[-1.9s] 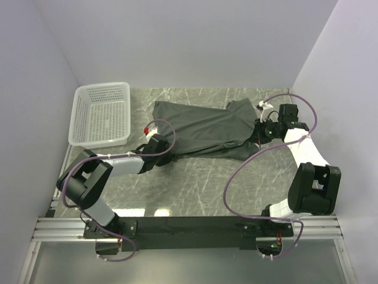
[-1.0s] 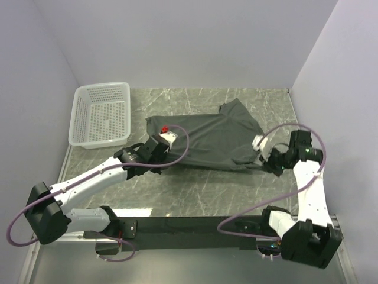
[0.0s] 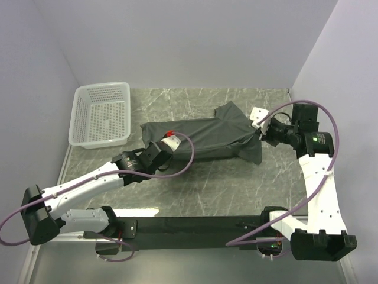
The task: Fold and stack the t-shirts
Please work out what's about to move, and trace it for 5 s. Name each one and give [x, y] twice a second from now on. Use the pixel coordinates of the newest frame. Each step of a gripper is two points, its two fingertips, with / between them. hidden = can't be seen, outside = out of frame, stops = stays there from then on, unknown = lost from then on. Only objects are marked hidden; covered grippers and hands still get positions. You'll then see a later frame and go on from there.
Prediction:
dark grey t-shirt: [207, 137] [207, 148] [207, 159] [207, 159] [207, 158] [210, 155] [216, 150] [222, 145] stops
robot's left gripper: [150, 157]/[150, 157] [149, 161]/[149, 161] [137, 145]/[158, 158] [146, 140]/[163, 140] [157, 138]/[170, 135] [166, 123]/[177, 120] [157, 115]/[170, 112] [159, 117]/[165, 114] [160, 118]/[160, 118] [160, 121]/[160, 121] [159, 128]/[159, 128]
robot's right gripper: [255, 131]/[255, 131] [257, 166]/[257, 166] [249, 159]/[251, 154] [243, 122]/[249, 121] [246, 125]/[246, 125] [261, 103]/[261, 103] [257, 106]/[264, 106] [255, 105]/[262, 105] [254, 93]/[263, 95] [250, 105]/[257, 107] [254, 114]/[254, 114]

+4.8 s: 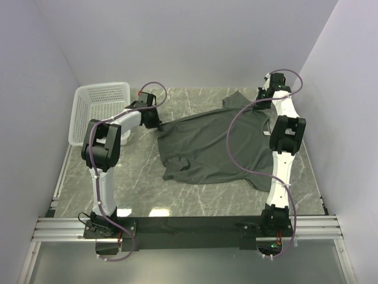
dark grey t-shirt: [223, 146] [224, 152] [225, 153] [225, 153] [225, 151] [223, 145] [222, 139] [217, 115] [249, 117] [222, 154] [199, 170]
robot's left gripper: [160, 126]/[160, 126] [158, 132]/[158, 132] [160, 137]/[160, 137] [161, 138]/[161, 138] [161, 138]/[161, 138] [161, 138]/[161, 138] [163, 113]/[163, 113] [139, 78]/[139, 78] [87, 57]/[87, 57] [119, 70]/[119, 70] [157, 109]/[157, 109]
robot's right gripper: [253, 109]/[253, 109] [257, 129]/[257, 129] [249, 102]/[257, 102] [241, 109]/[249, 108] [242, 109]/[250, 108] [243, 111]/[243, 111] [250, 92]/[250, 92] [294, 59]/[294, 59] outside [328, 60]/[328, 60] [252, 120]/[252, 120]

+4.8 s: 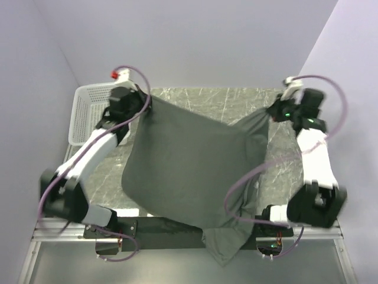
dark grey t-shirt: [199, 172] [200, 166] [199, 158] [198, 150] [198, 149] [197, 150] [196, 151] [196, 153] stops
robot's left gripper: [150, 97]/[150, 97] [160, 99]/[160, 99] [159, 94]/[159, 94] [158, 88]/[158, 88] [159, 94]/[159, 94] [157, 93]/[157, 93] [155, 95]/[155, 95] [151, 99]/[151, 99] [148, 102]/[148, 102] stops
robot's right gripper: [266, 110]/[266, 110] [249, 108]/[249, 108] [248, 92]/[248, 92] [243, 96]/[243, 96] [242, 100]/[242, 100] [240, 108]/[240, 108] [239, 113]/[239, 113] [238, 121]/[238, 121] [237, 127]/[237, 127] [236, 132]/[236, 132] [234, 135]/[234, 135]

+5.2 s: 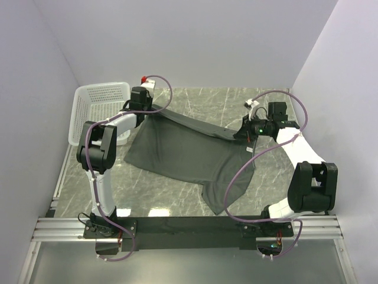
robot's left gripper: [147, 105]/[147, 105] [146, 104]/[146, 104] [143, 104]/[153, 106] [147, 103]/[155, 104] [142, 100]/[152, 101] [118, 115]/[139, 118] [114, 125]/[135, 127] stops
robot's right gripper: [235, 136]/[235, 136] [235, 137]/[235, 137] [236, 139]/[236, 139] [236, 141]/[236, 141] [237, 149]/[243, 143] [224, 143]/[231, 140] [221, 142]/[227, 139] [220, 145]/[220, 145] [211, 159]/[214, 155] [249, 134]/[255, 134] [253, 136]/[258, 136]

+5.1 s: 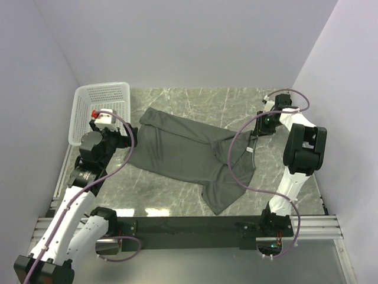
dark grey t-shirt: [196, 157] [196, 156] [201, 154] [207, 151] stops
robot's right gripper: [253, 135]/[258, 135] [257, 135]/[257, 135] [265, 122]/[265, 122] [262, 120]/[267, 119] [253, 132]/[258, 133] [255, 133]/[255, 133] [260, 136]/[260, 136] [262, 139]/[264, 139] [264, 120]/[268, 121] [262, 127]/[263, 127] [264, 134]/[264, 134]

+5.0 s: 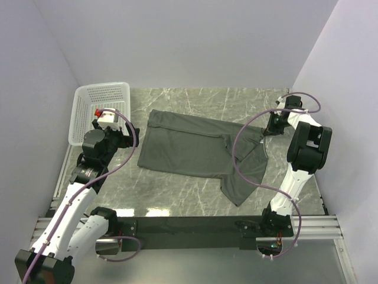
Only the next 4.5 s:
robot's left gripper: [118, 126]/[138, 128] [122, 127]/[142, 130] [142, 135]/[154, 135] [154, 137]/[160, 136] [138, 158]/[153, 150] [139, 176]/[151, 165] [141, 174]/[150, 164] [141, 165]/[142, 163] [142, 162]/[142, 162] [142, 156]/[142, 156]
robot's right gripper: [264, 134]/[264, 134] [267, 126]/[270, 127] [262, 126]/[264, 126] [254, 130]/[257, 130] [232, 185]/[231, 175] [237, 201]/[234, 191] [238, 207]/[235, 198] [239, 206]/[236, 197] [237, 204]/[237, 203] [235, 187]/[235, 187]

